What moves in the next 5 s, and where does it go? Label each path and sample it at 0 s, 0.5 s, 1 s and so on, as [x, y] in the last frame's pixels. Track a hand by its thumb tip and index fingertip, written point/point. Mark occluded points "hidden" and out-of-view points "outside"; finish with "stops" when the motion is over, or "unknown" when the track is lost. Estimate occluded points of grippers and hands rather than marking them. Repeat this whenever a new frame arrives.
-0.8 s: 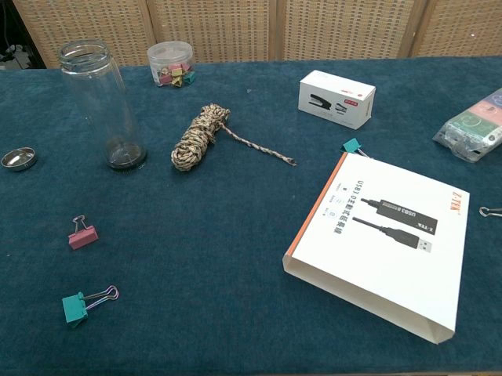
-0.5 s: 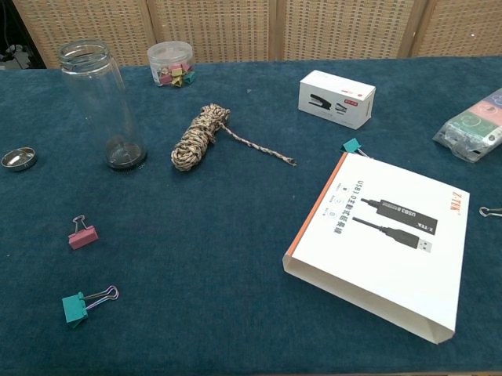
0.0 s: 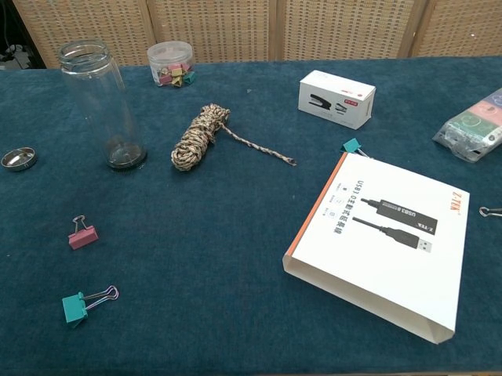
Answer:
round metal tea strainer: [19, 159] [19, 159] [19, 159] [19, 159] [19, 159] [19, 159] [17, 156] [7, 133] [11, 73] [53, 26] [75, 30]
left black robot hand: outside outside outside [1, 155]/[6, 145] [6, 157]/[11, 149] [12, 155]/[15, 149] [9, 151]/[11, 146] [0, 126]/[1, 121] [5, 60]/[7, 55] [44, 10]/[48, 6] [67, 14]/[71, 10]

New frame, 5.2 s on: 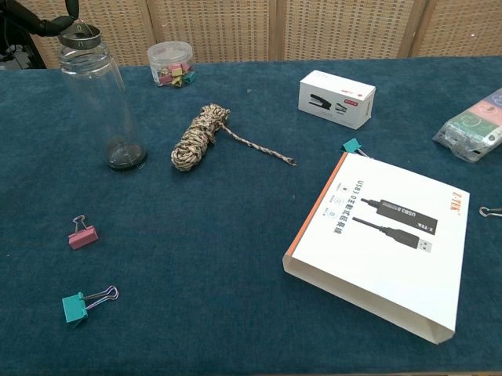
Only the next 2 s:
round metal tea strainer: [79, 35] [80, 49] [82, 56] stops
left black robot hand: [71, 20]/[74, 16] [72, 34]/[76, 30] [73, 42]/[77, 38] [55, 31]/[68, 11] outside

